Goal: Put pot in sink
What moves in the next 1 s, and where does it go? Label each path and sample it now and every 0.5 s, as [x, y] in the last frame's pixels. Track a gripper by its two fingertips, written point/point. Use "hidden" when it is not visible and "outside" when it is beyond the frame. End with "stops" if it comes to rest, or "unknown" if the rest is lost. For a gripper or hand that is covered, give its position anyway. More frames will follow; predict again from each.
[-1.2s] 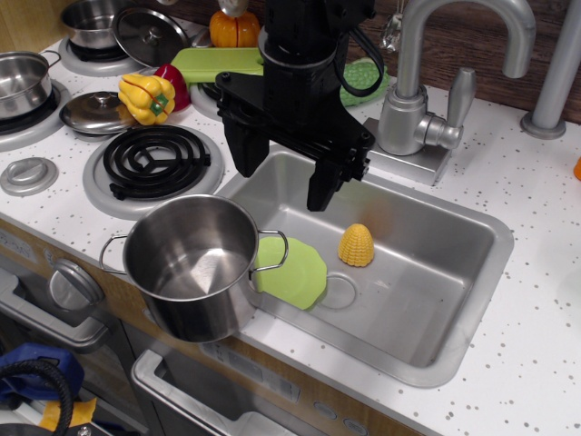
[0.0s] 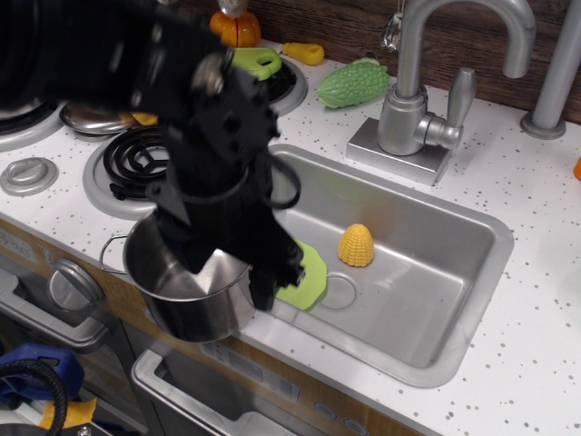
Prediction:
stainless steel pot: [193, 267] [193, 267] [202, 258]
black gripper: [195, 272]/[263, 309] [213, 289]/[253, 315] [235, 280]/[256, 297]

